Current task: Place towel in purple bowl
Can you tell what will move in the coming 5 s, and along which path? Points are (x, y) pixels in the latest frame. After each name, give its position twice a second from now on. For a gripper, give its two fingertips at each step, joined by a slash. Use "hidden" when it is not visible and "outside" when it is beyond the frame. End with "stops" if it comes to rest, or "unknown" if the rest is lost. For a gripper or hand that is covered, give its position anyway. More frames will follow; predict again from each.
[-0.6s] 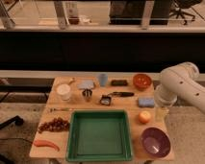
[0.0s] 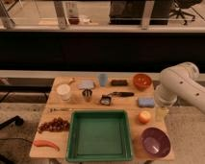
robot's right gripper: (158, 119)/(152, 96) (158, 119)/(152, 96) (158, 119)/(152, 96) (158, 119)/(152, 96) (156, 119)/(150, 96) (146, 117)/(139, 94) (137, 114)/(130, 92) (129, 111)/(122, 90) (127, 109)/(120, 88) (122, 108)/(115, 87) (116, 104)/(108, 85)

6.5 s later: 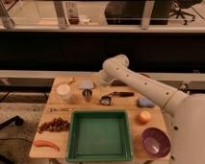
robot's right gripper: (100, 94)/(91, 77) (99, 94)/(91, 76) (97, 93)/(88, 76) (95, 92)/(85, 76) (96, 89)/(85, 75) (93, 87)/(82, 73) (92, 88)/(81, 74) (91, 89)/(81, 75) (91, 88)/(80, 74) (91, 88)/(81, 74) (92, 88)/(82, 75)

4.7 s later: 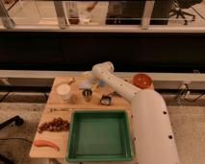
light blue towel: (86, 85) (86, 85) (86, 85) (86, 85) (86, 85) (84, 84) (82, 84) (83, 84) (84, 80) (88, 81) (93, 84)
robot's right gripper: (91, 88)/(81, 74) (92, 88)/(82, 74) (92, 88)/(83, 74) (92, 88)/(83, 74) (92, 86)/(84, 75) (91, 87)/(84, 77) (88, 85)/(87, 83) (89, 84)/(88, 83) (88, 75)/(88, 74) (90, 75)/(90, 74) (107, 82)/(106, 81)

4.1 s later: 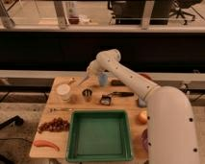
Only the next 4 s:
light blue towel: (84, 79) (89, 82) (94, 84) (100, 87) (105, 89) (110, 92) (115, 95) (120, 97) (125, 100)
robot's right gripper: (88, 73)/(88, 72) (92, 77)/(91, 76) (111, 84)/(110, 82) (129, 95)/(128, 94) (130, 102)/(129, 100) (130, 96)/(129, 95) (130, 95)/(129, 94) (131, 94)/(131, 92) (135, 94)/(135, 93)

